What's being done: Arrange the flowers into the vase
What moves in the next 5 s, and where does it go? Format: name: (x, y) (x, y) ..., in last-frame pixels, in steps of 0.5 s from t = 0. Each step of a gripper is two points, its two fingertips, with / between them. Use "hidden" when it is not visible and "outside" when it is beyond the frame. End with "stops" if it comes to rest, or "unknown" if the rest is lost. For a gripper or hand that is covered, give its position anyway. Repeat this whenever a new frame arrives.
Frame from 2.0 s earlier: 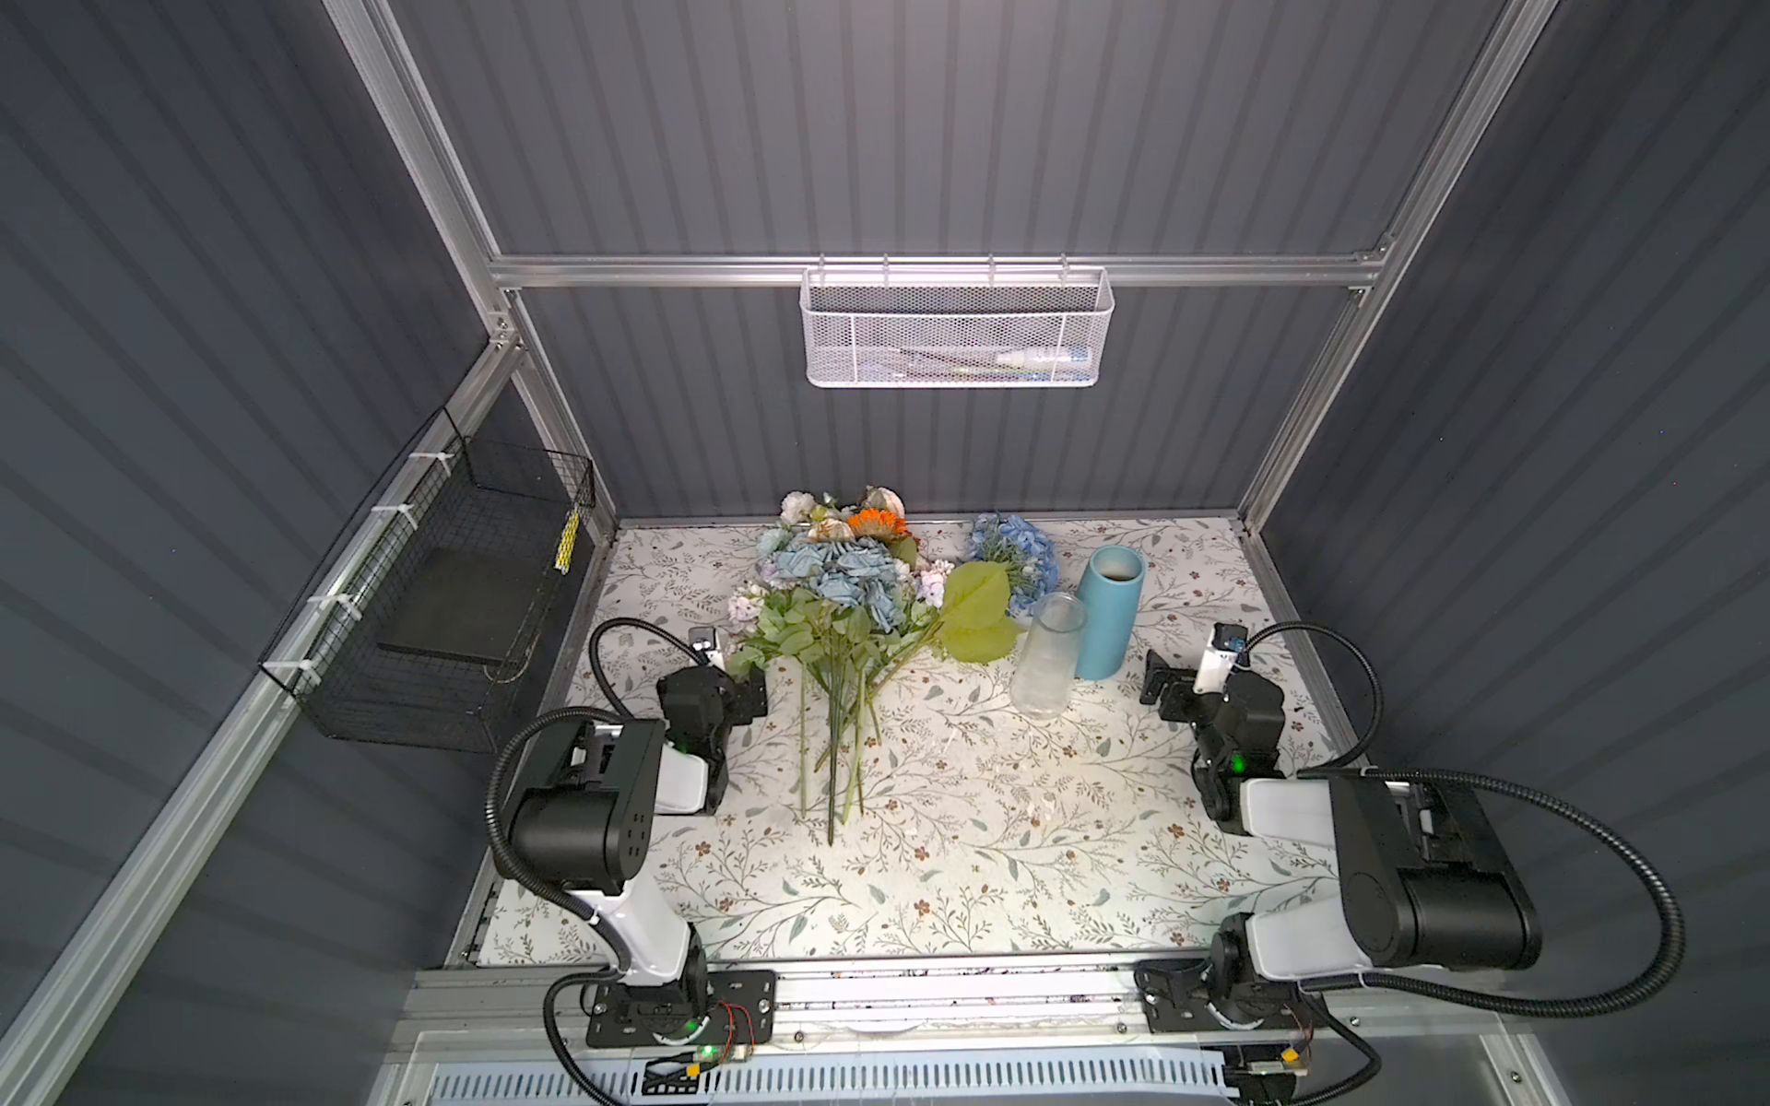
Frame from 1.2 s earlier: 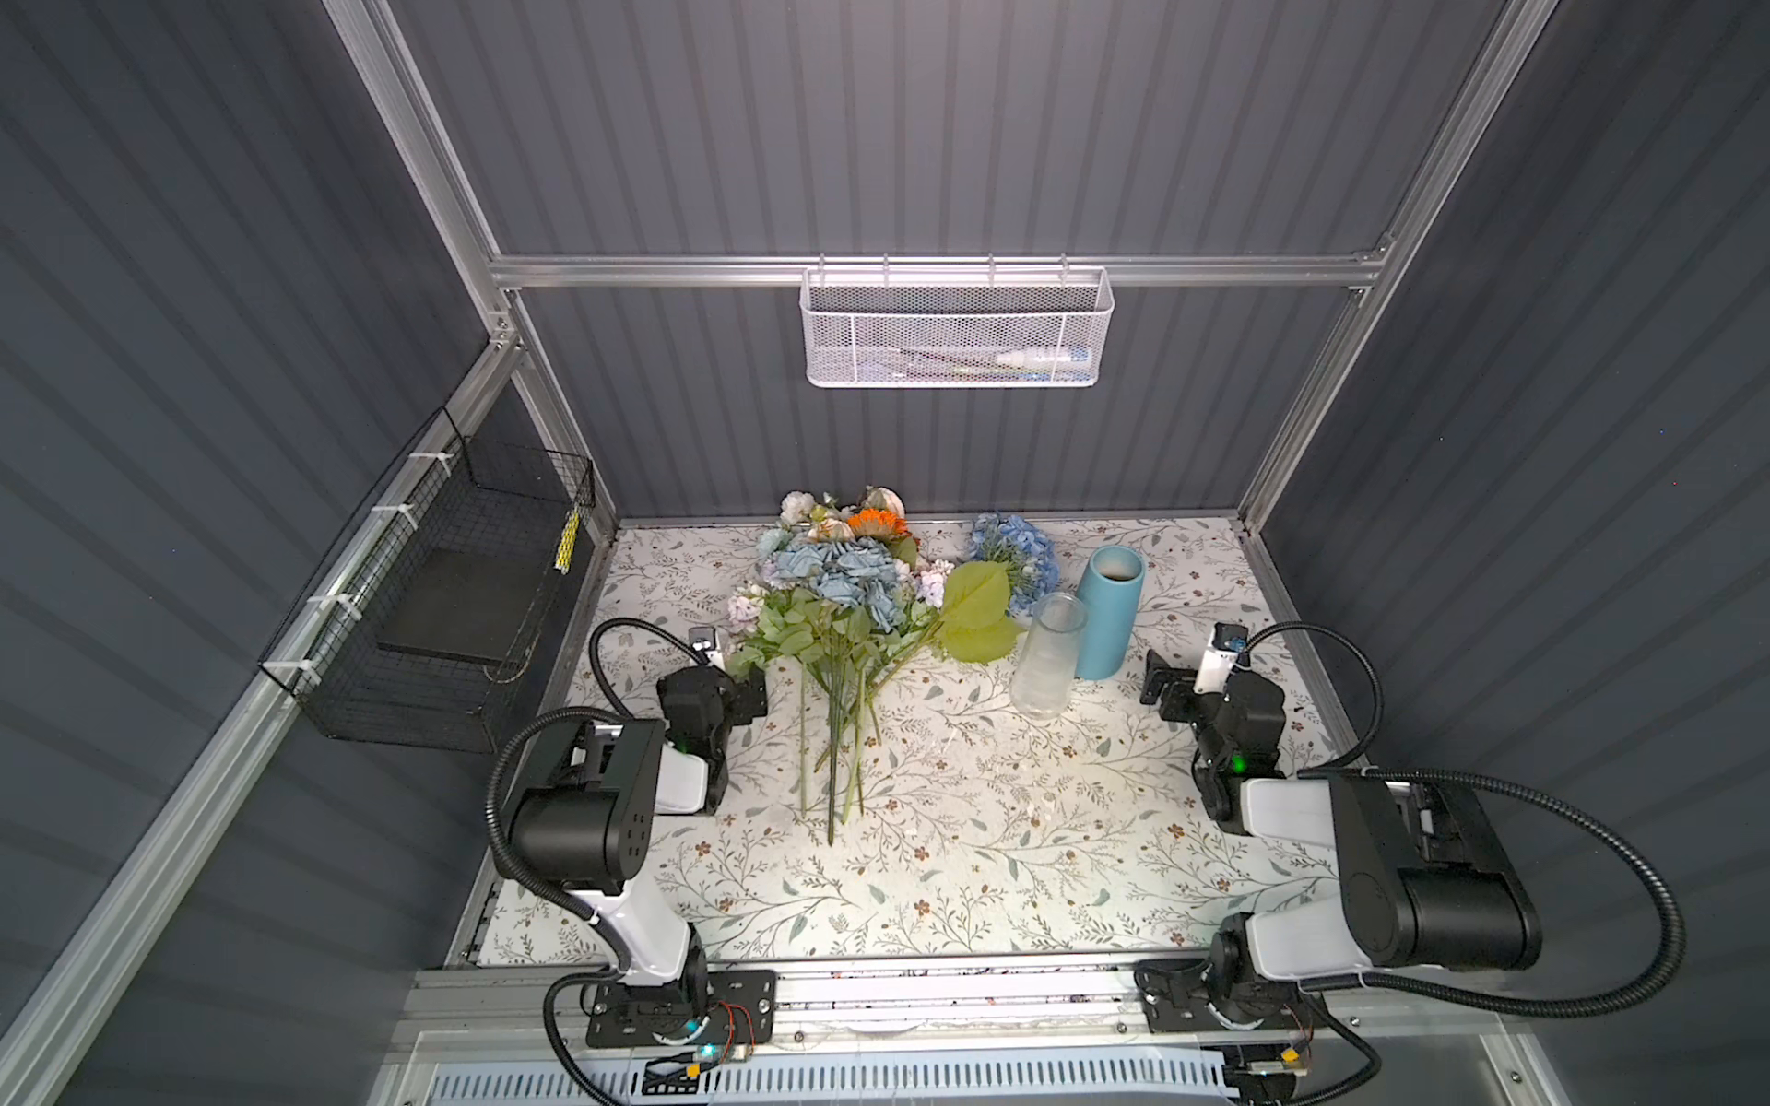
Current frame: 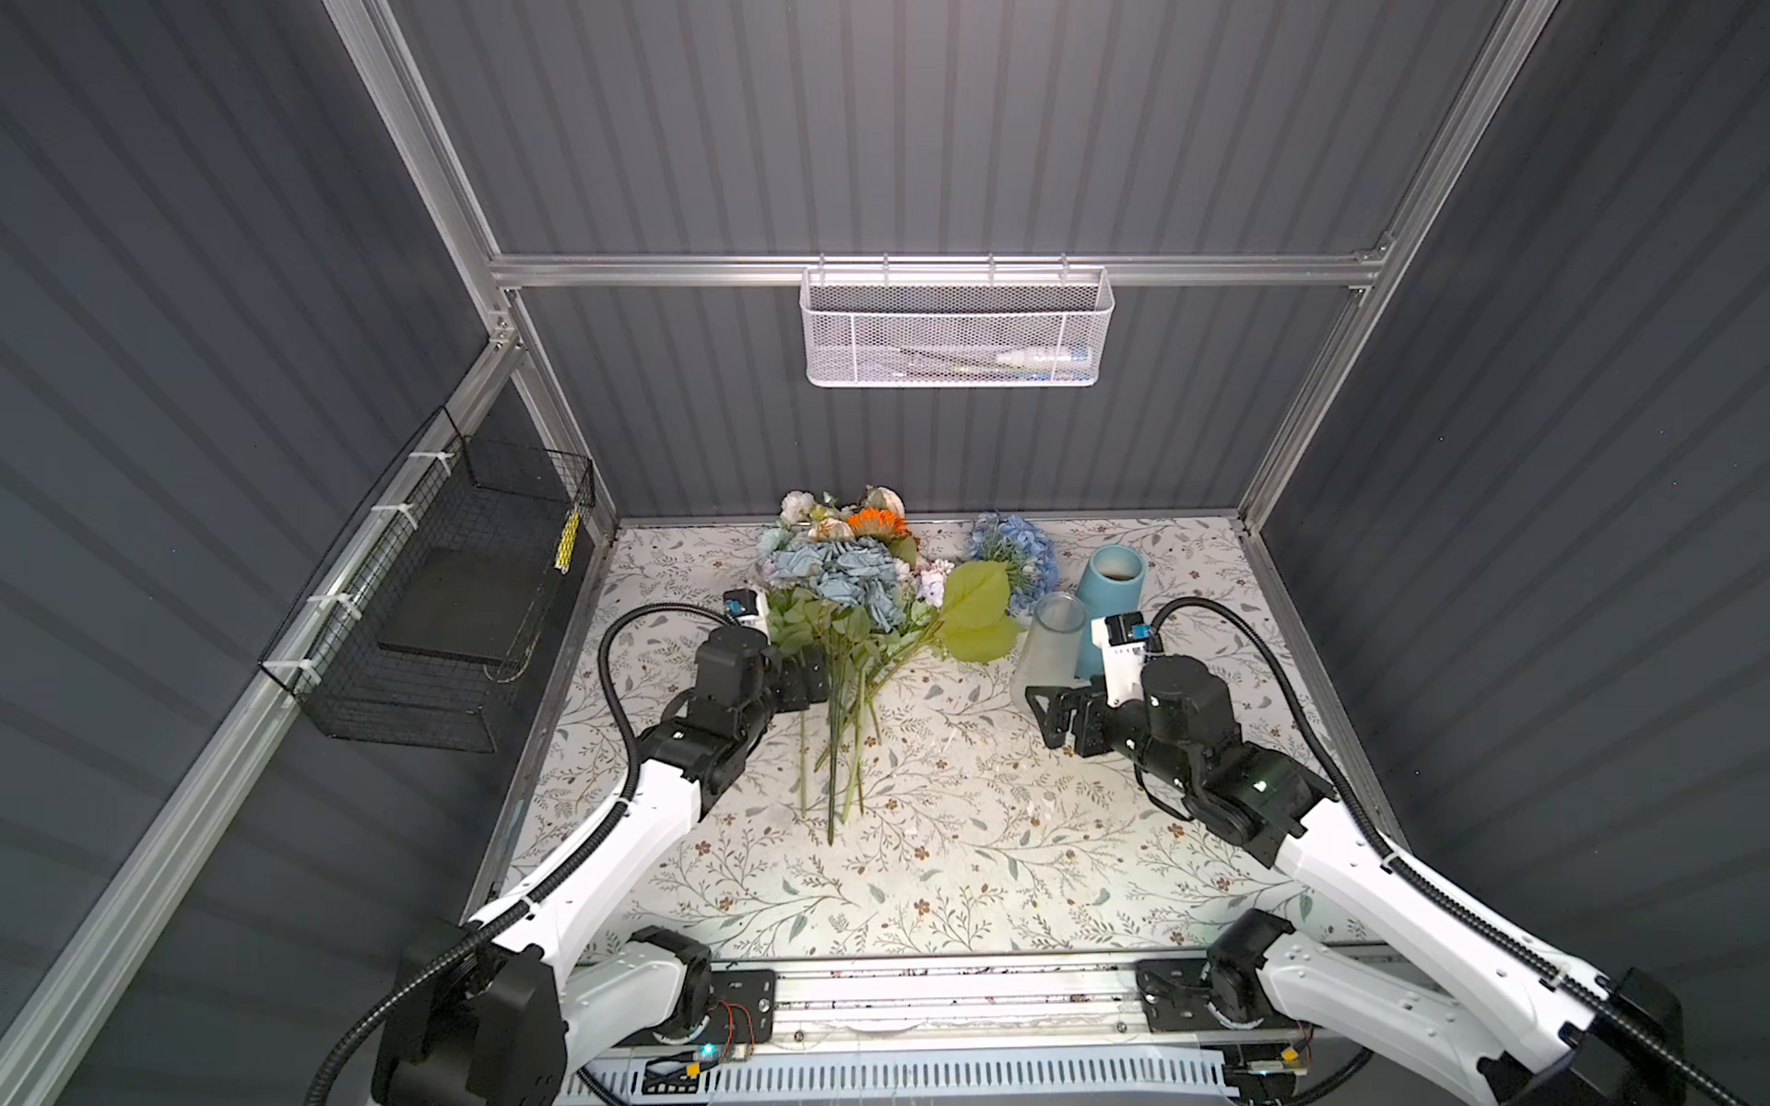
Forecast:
blue rose bouquet: (835, 614) (835, 614) (835, 614) (846, 571) (863, 500) (890, 437) (940, 448) (985, 454) (1113, 410) (1146, 365) (1070, 422)
left gripper: (796, 655)/(832, 669) (809, 684)/(842, 696) (822, 713)/(851, 722) (846, 693)/(868, 702) (877, 641)/(890, 650) (915, 597)/(921, 606) (935, 619)/(941, 627) (937, 630)/(971, 653) (909, 625)/(949, 635) (884, 626)/(922, 634) (877, 630)/(916, 638)
right gripper: (1026, 691)/(1065, 683) (1031, 700)/(1068, 692) (1035, 710)/(1072, 701) (1020, 688)/(1058, 677) (993, 645)/(1032, 630) (943, 614)/(985, 594) (940, 605)/(974, 590) (940, 595)/(959, 586) (1047, 547)/(1059, 541) (1083, 500)/(1094, 494) (1048, 537)/(1059, 531)

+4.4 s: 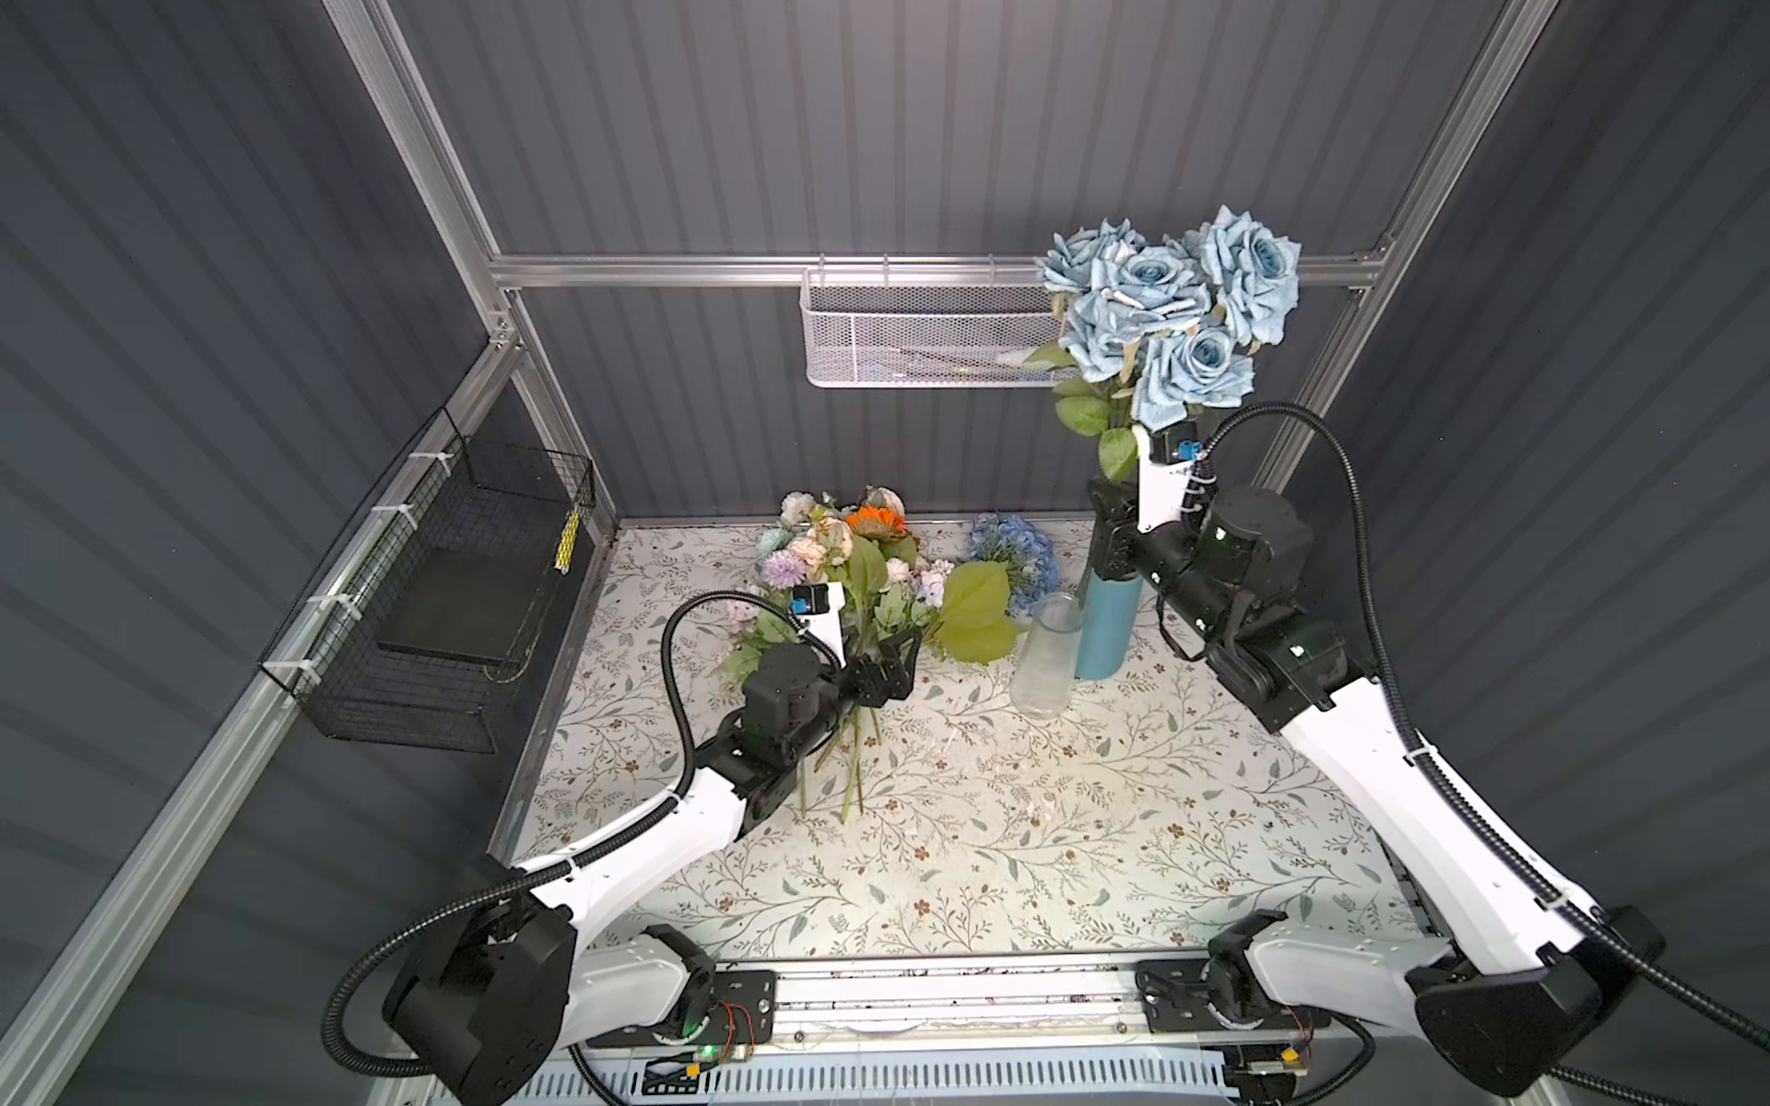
blue rose bouquet: (1161, 354) (1085, 411) (1054, 489) (1053, 506) (1050, 527) stops
cream peony stem with bud: (819, 603) (819, 603) (819, 603) (819, 603) (819, 603) (819, 603) (819, 603) (819, 603) (818, 595) (813, 572) (772, 476)
left gripper: (885, 625)/(924, 633) (878, 629)/(917, 638) (816, 614)/(852, 617) (767, 619)/(801, 617) (763, 631)/(798, 632) (766, 651)/(802, 655) (779, 686)/(813, 692) (794, 719)/(824, 727) (810, 718)/(819, 720) (810, 697)/(819, 700) (810, 635)/(821, 637)
right gripper: (1090, 492)/(1101, 487) (1055, 529)/(1066, 524) (1045, 603)/(1057, 597) (1047, 613)/(1063, 607) (1051, 619)/(1080, 611) (1064, 626)/(1102, 619) (1057, 634)/(1097, 631) (1051, 641)/(1092, 641) (1051, 638)/(1092, 641) (1051, 636)/(1092, 639) (1058, 629)/(1122, 623)

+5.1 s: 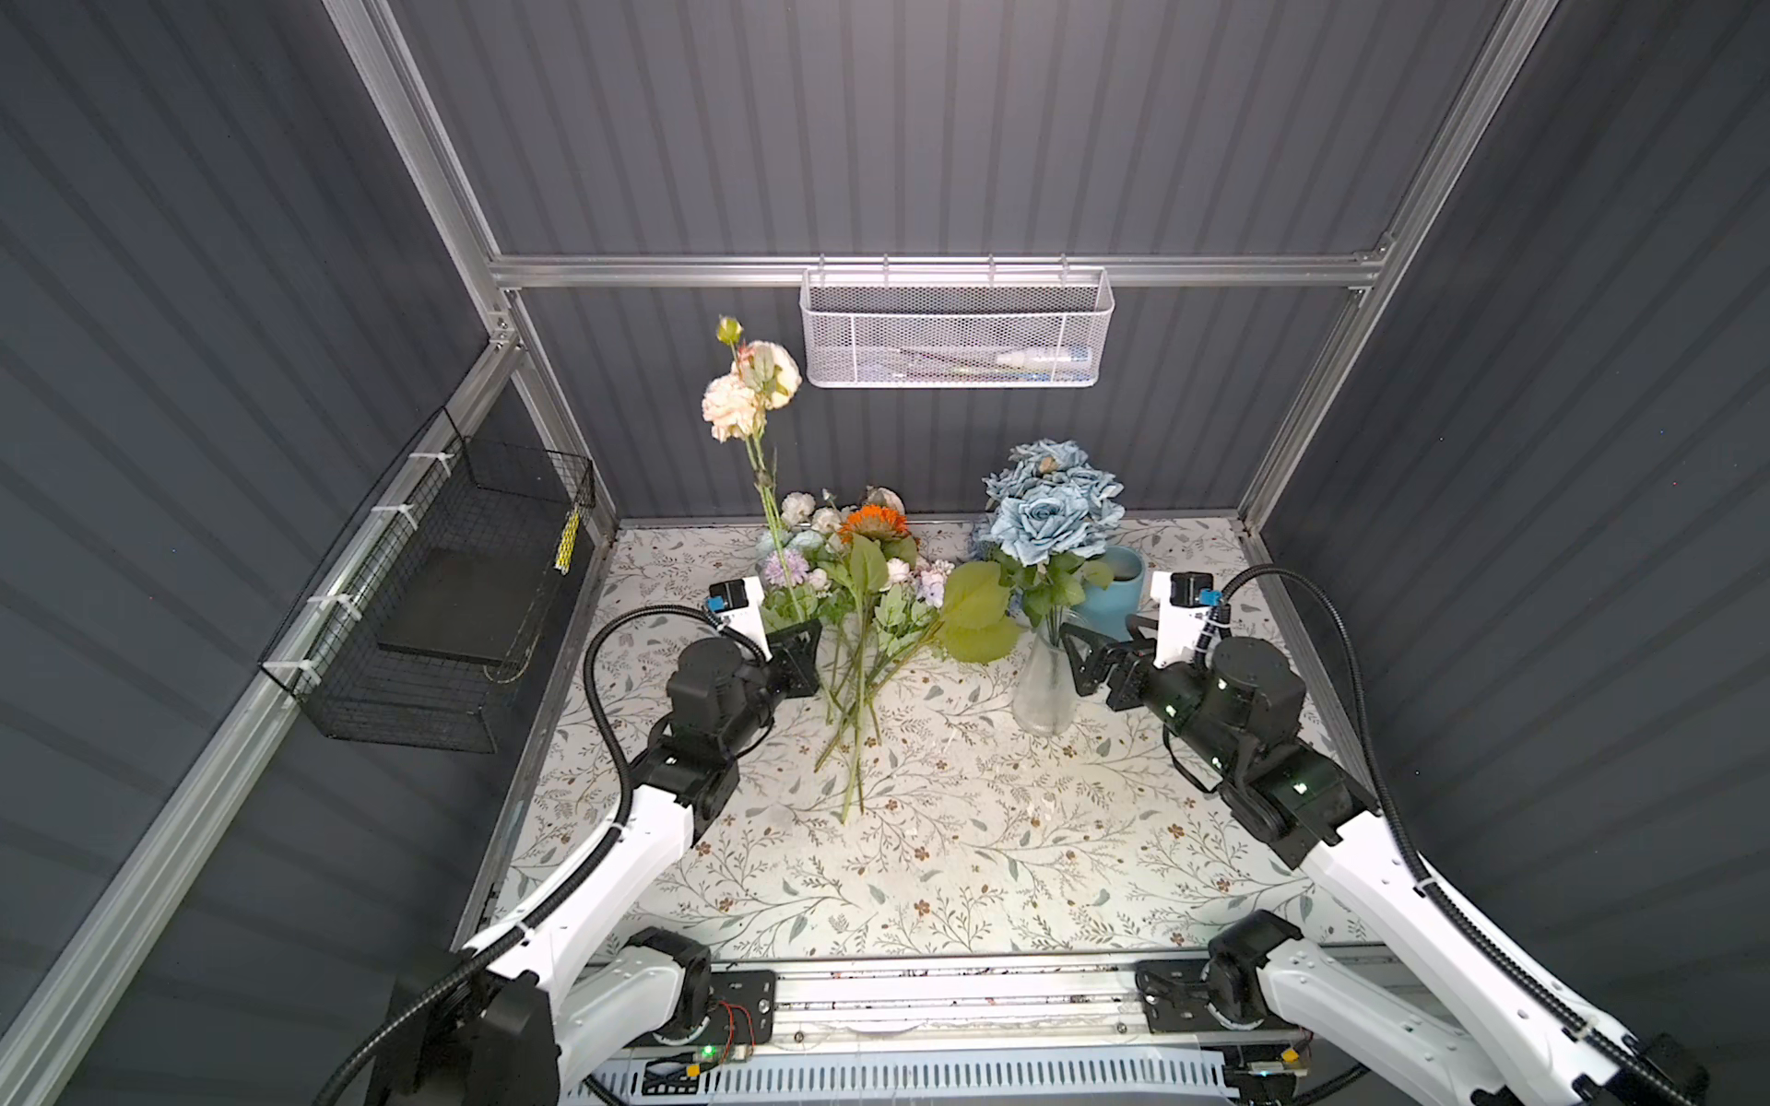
cream peony stem with bud: (763, 456) (827, 373) (1095, 406) (1178, 453) (1164, 459) (1161, 492) (1292, 440) (1283, 376) (1236, 423) (1178, 495) (1170, 550)
left gripper: (810, 622)/(821, 625) (874, 592)/(885, 594) (1023, 639)/(1032, 647) (1054, 664)/(1062, 672) (1034, 664)/(1079, 688) (940, 639)/(982, 641) (885, 625)/(924, 628) (879, 633)/(918, 639) stops
right gripper: (1059, 628)/(1128, 619) (1087, 606)/(1150, 589) (1057, 622)/(1095, 581) (1059, 606)/(1073, 594) (1057, 606)/(1067, 600) (1073, 619)/(1084, 614) (1159, 564)/(1170, 559) (1143, 505)/(1154, 500) (1115, 534)/(1126, 528) (1087, 600)/(1098, 594) (1084, 628)/(1101, 619)

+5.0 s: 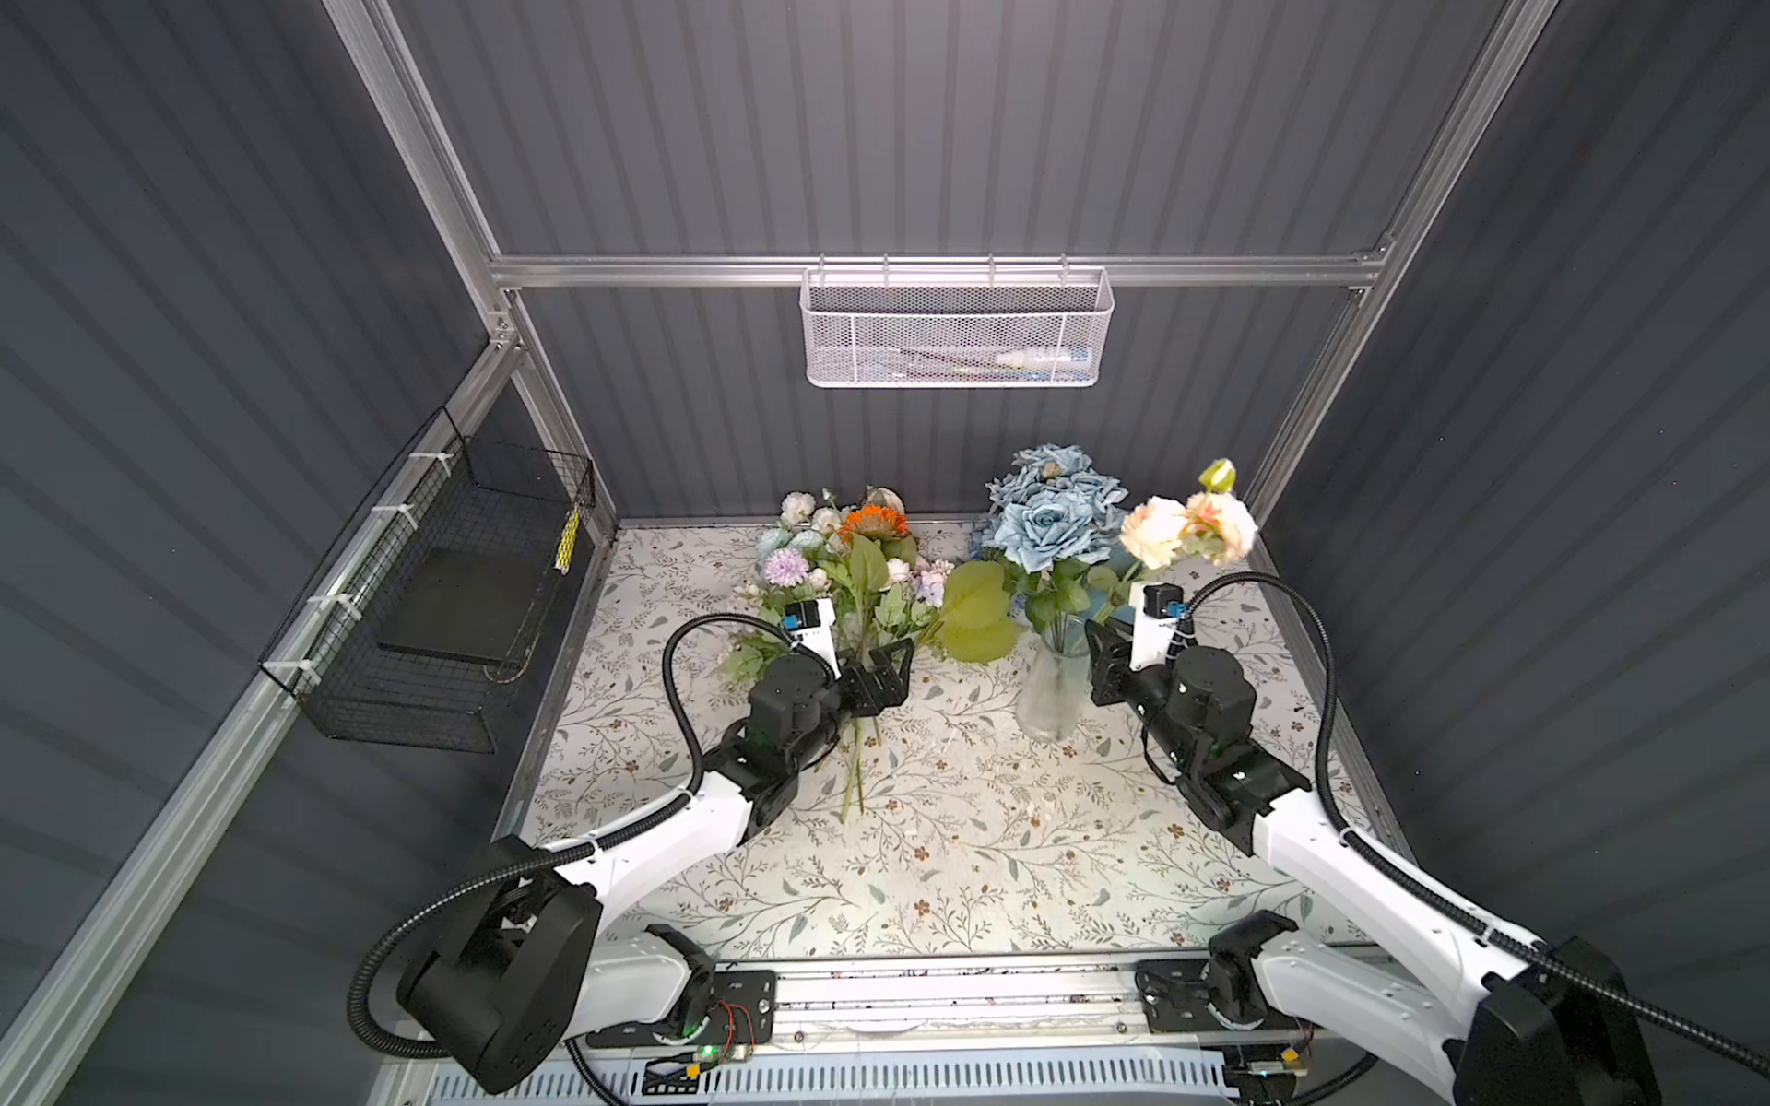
white and lilac flower stem: (824, 597) (824, 597) (824, 597) (824, 597) (826, 594) (827, 594) (844, 606) (846, 625) (840, 623) stops
left gripper: (877, 636)/(915, 644) (863, 645)/(899, 653) (849, 651)/(880, 659) (840, 655)/(866, 663) (848, 655)/(866, 662) (855, 655)/(866, 661) (868, 669)/(880, 675) (874, 688)/(885, 694) (865, 657)/(884, 664) (856, 626)/(883, 634) (855, 617)/(886, 625)
right gripper: (1084, 628)/(1101, 619) (1072, 659)/(1114, 652) (1060, 692)/(1108, 683) (1050, 718)/(1102, 706) (1043, 712)/(1097, 700) (1040, 705)/(1095, 694) (1023, 711)/(1079, 694) (1009, 713)/(1065, 694) (1007, 709)/(1065, 692) stops

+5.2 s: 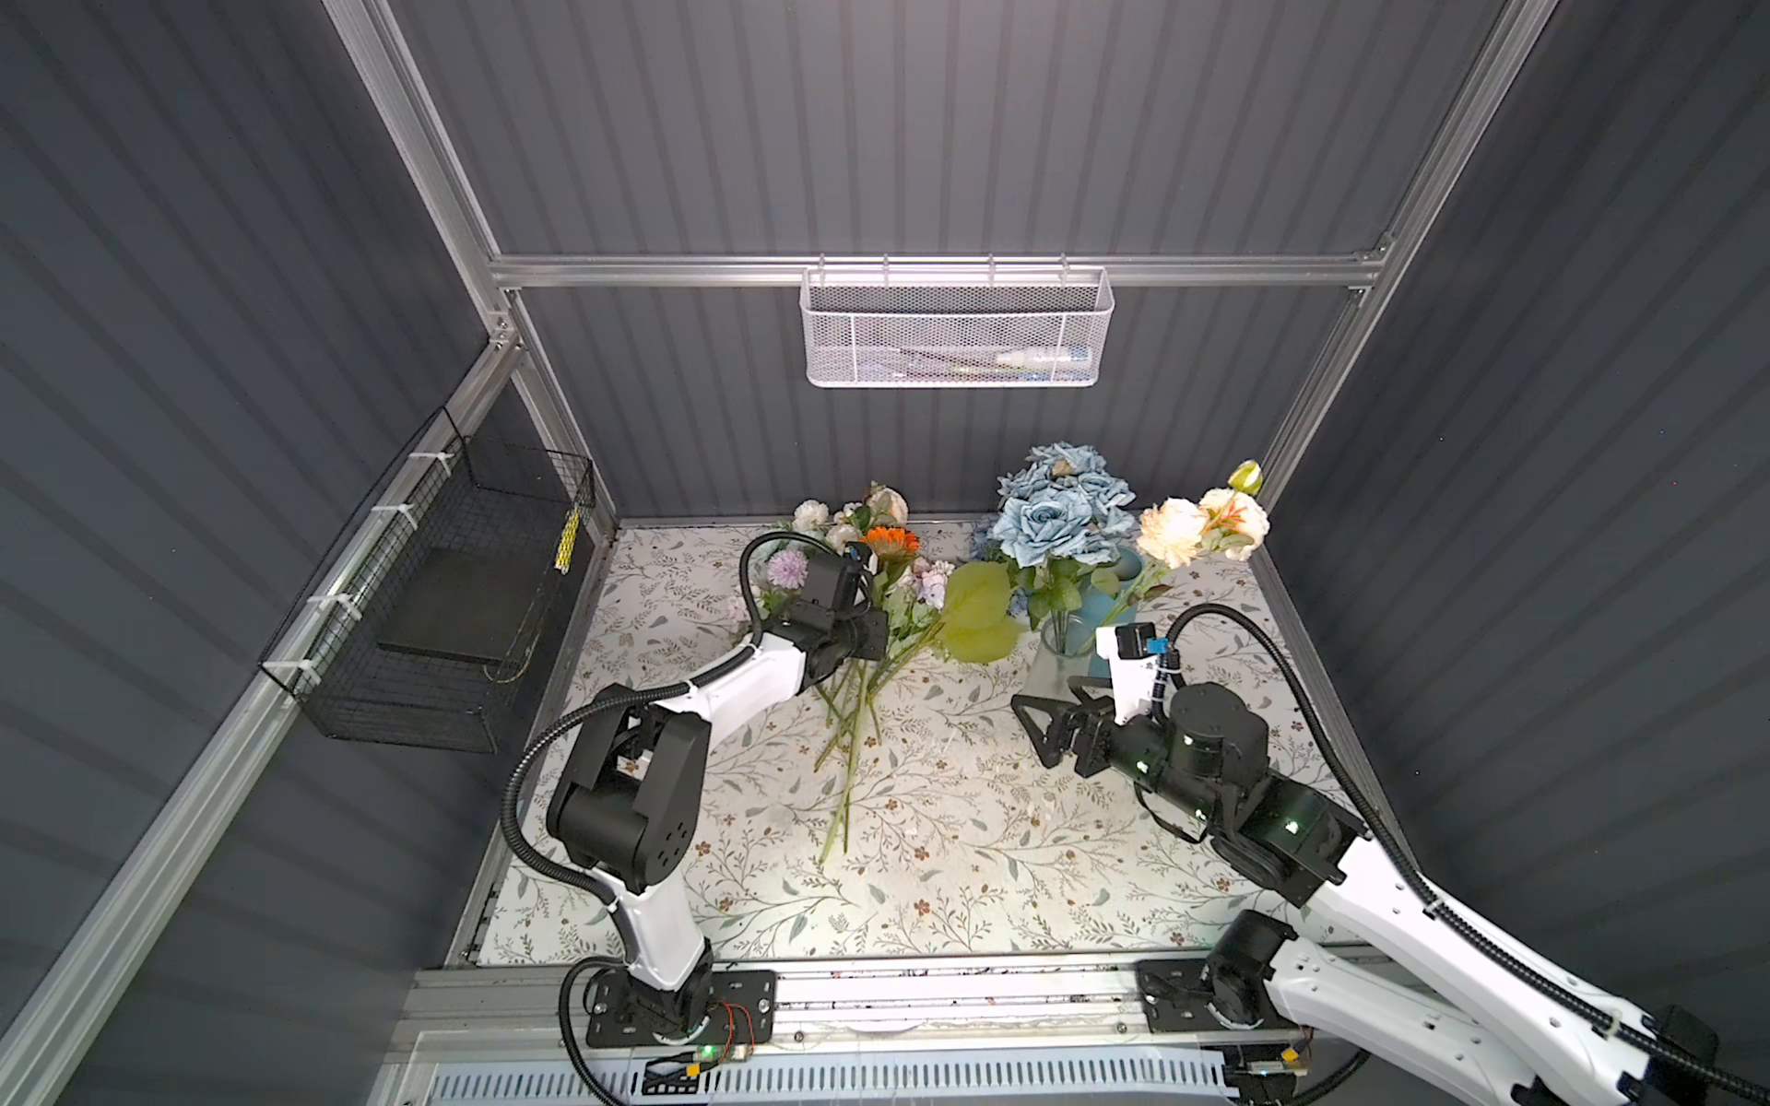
left gripper: (857, 619)/(888, 628) (863, 622)/(890, 630) (871, 628)/(885, 633) (872, 620)/(881, 623) (867, 602)/(875, 604) (871, 612)/(880, 615) (872, 629)/(887, 633) (874, 641)/(910, 650) (824, 628)/(857, 633) (794, 639)/(827, 644) (785, 637)/(818, 640)
right gripper: (1012, 697)/(1070, 683) (1015, 697)/(1073, 680) (1015, 697)/(1073, 680) (1013, 698)/(1071, 681) (991, 708)/(1045, 688) (923, 729)/(962, 700) (880, 723)/(918, 703) (899, 719)/(935, 705) (874, 716)/(907, 705) (877, 733)/(904, 724) (891, 725)/(904, 718)

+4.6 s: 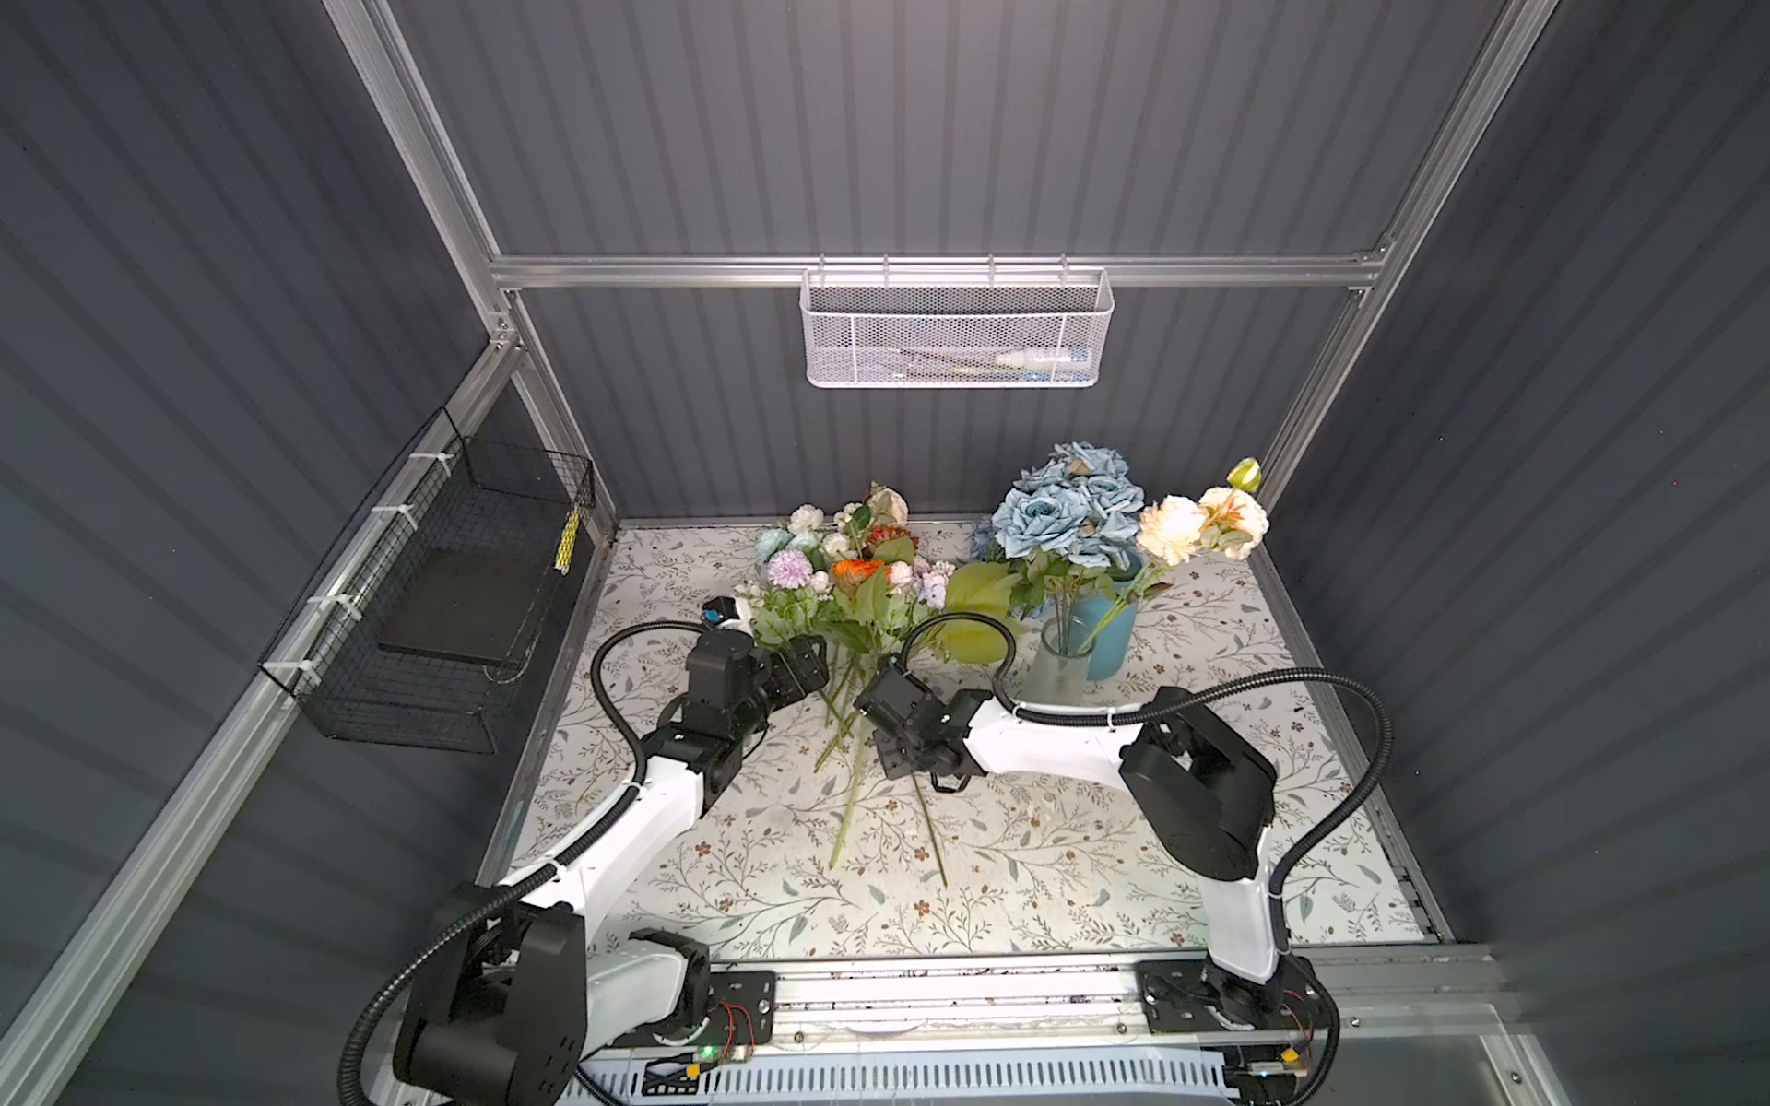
orange sunflower: (874, 636) (857, 608) (921, 533) (1063, 466) (1212, 398) (1194, 369) (1162, 421) (1135, 484) (1137, 554) (1191, 568) (1198, 567)
left gripper: (791, 639)/(824, 644) (783, 636)/(816, 639) (811, 638)/(844, 642) (845, 642)/(879, 649) (874, 647)/(910, 655) (874, 647)/(910, 655) (874, 647)/(910, 655) (876, 646)/(912, 654) (880, 644)/(915, 653) (858, 639)/(894, 645) (816, 646)/(850, 651)
right gripper: (885, 733)/(902, 724) (893, 722)/(904, 716) (956, 673)/(967, 667) (1050, 623)/(1061, 618) (1131, 566)/(1142, 560) (1104, 524)/(1115, 519) (1081, 551)/(1092, 545) (1067, 601)/(1083, 594) (1067, 637)/(1095, 628) (1072, 658)/(1120, 647) (1023, 709)/(1070, 693)

